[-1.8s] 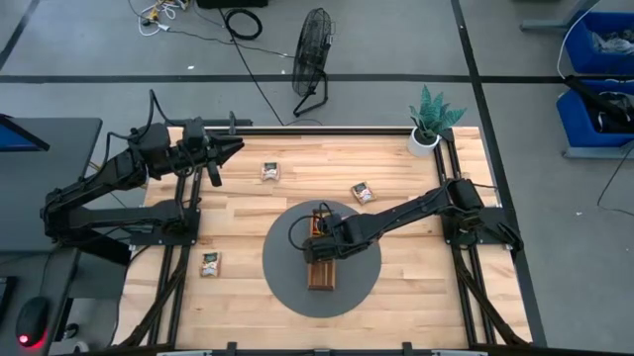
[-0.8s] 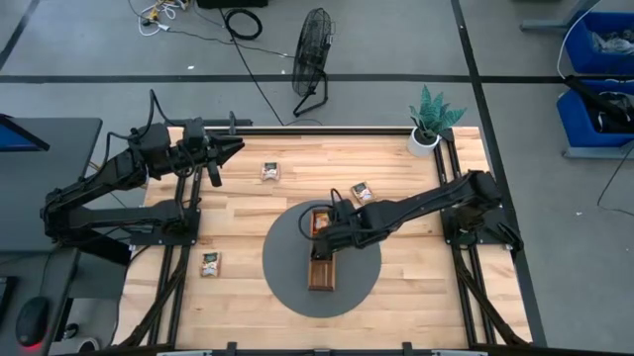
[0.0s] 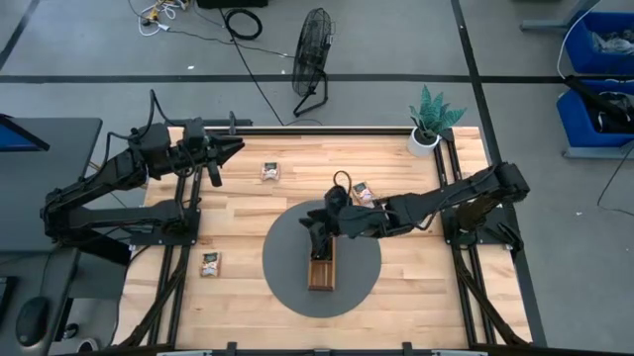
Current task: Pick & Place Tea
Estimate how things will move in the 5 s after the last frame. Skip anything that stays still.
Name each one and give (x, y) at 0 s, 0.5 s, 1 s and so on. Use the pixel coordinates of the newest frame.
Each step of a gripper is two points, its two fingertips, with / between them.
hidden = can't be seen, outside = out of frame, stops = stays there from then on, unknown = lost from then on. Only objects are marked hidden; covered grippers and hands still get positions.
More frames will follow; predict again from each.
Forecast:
pink tea packet: hidden (350, 226) (350, 226) (350, 226) (349, 226) (349, 225) (349, 222) (348, 221) (353, 214) (357, 207) (353, 216)
robot's left gripper: (243, 140)/(244, 144) (243, 139)/(244, 143) (243, 138)/(244, 142) (243, 138)/(244, 142) (243, 138)/(244, 142) (243, 138)/(244, 142) (243, 139)/(244, 142) (243, 139)/(244, 142) (243, 139)/(244, 142) (248, 142)/(249, 144) (277, 180)/(278, 181)
robot's right gripper: (300, 219)/(308, 213) (350, 207)/(355, 203) (373, 224)/(378, 227) (370, 223)/(376, 228) (359, 225)/(365, 230) (357, 224)/(364, 229) (355, 219)/(362, 224) (351, 219)/(355, 221) (353, 215)/(353, 215) (363, 204)/(363, 204) (359, 209)/(359, 209)

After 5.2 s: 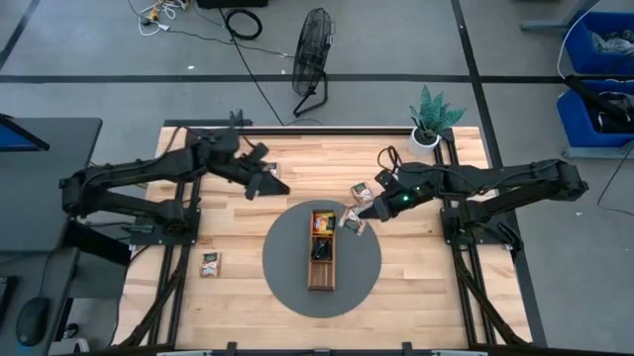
pink tea packet: (353, 221) (341, 235) (333, 238) (331, 240) (332, 215) (333, 187) (334, 160) (333, 137) (333, 130) (333, 129) (335, 134)
robot's left gripper: (288, 189)/(288, 191) (312, 214)/(312, 217) (322, 220)/(321, 222) (330, 227)/(330, 229) (329, 228)/(329, 229) (323, 223)/(323, 223) (320, 161)/(320, 161) (317, 134)/(317, 134) stops
robot's right gripper: (359, 216)/(359, 216) (346, 232)/(346, 232) (339, 234)/(339, 234) (336, 234)/(336, 234) (336, 235)/(336, 235) (344, 236)/(344, 234) (349, 202)/(351, 197) (351, 161)/(354, 156) (348, 141)/(349, 137) (342, 137)/(342, 134) (335, 133)/(335, 133)

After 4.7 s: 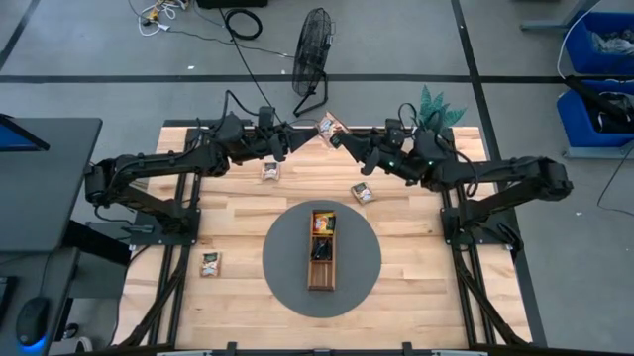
pink tea packet: (333, 130) (338, 138) (343, 146) (345, 175) (345, 199) (337, 225) (329, 250) (330, 262) (328, 271) stops
robot's left gripper: (318, 131)/(318, 131) (318, 131)/(318, 131) (315, 140)/(315, 140) (308, 143)/(308, 144) (290, 150)/(290, 151) (269, 151)/(269, 153) stops
robot's right gripper: (337, 134)/(338, 131) (336, 133)/(336, 133) (346, 144)/(346, 144) (349, 176)/(349, 176) (350, 195)/(350, 195) (338, 225)/(338, 225) (331, 248)/(331, 248) (334, 261)/(334, 261) (330, 271)/(330, 271) stops

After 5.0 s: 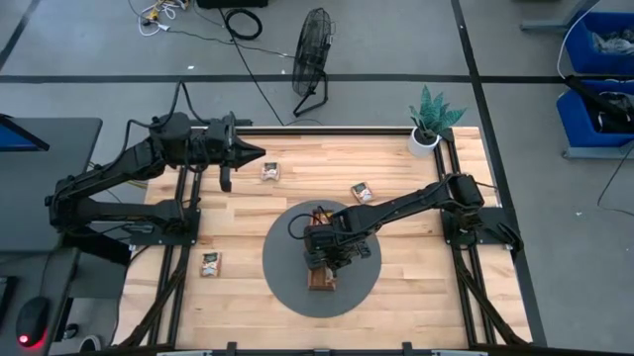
robot's right gripper: (332, 270)/(332, 269) (331, 271)/(332, 270) (328, 274)/(336, 272) (322, 242)/(333, 239) (329, 197)/(337, 193) (332, 178)/(332, 178) (332, 173)/(332, 173) (365, 180)/(365, 180) (378, 194)/(378, 194) (385, 204)/(385, 204) (387, 193)/(391, 200)

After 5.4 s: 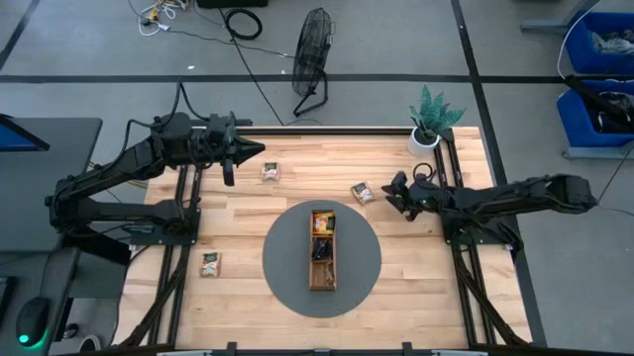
pink tea packet: (363, 193) (363, 193) (363, 192) (364, 190) (363, 184) (354, 170) (343, 151) (330, 140) (323, 140) stops
robot's left gripper: (265, 146)/(265, 147) (265, 146)/(265, 147) (265, 147)/(265, 148) (265, 147)/(265, 148) (265, 147)/(265, 148) (265, 146)/(265, 147) (264, 140)/(264, 141) (270, 137)/(273, 143) (289, 138)/(292, 143) (304, 143)/(306, 147) (311, 146)/(312, 149)
robot's right gripper: (382, 188)/(386, 197) (371, 194)/(376, 202) (368, 195)/(373, 203) (377, 197)/(377, 197) (372, 190)/(372, 190) (365, 174)/(365, 174) (352, 154)/(352, 154) (342, 143)/(342, 143) (333, 144)/(333, 144) stops

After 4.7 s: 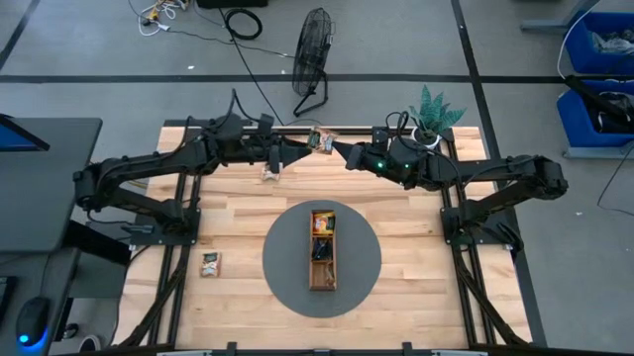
pink tea packet: (322, 140) (321, 139) (321, 152) (306, 187) (295, 214) (288, 231) (285, 236) (282, 241) (286, 234) (289, 226) (294, 217)
robot's left gripper: (309, 146)/(311, 150) (311, 147)/(311, 147) (310, 158)/(310, 158) (295, 187)/(295, 187) (282, 211)/(282, 211) (276, 228)/(276, 228) (273, 233)/(273, 233) (272, 234)/(272, 234) (273, 233)/(273, 233) (276, 231)/(275, 231) (283, 218)/(281, 221)
robot's right gripper: (333, 143)/(333, 143) (332, 143)/(332, 143) (329, 158)/(330, 158) (344, 176)/(345, 173) (337, 191)/(336, 190) (314, 200)/(314, 199) (294, 214)/(294, 212) (292, 228)/(292, 225) (288, 230)/(289, 227) (289, 232)/(289, 231) (300, 213)/(300, 213)

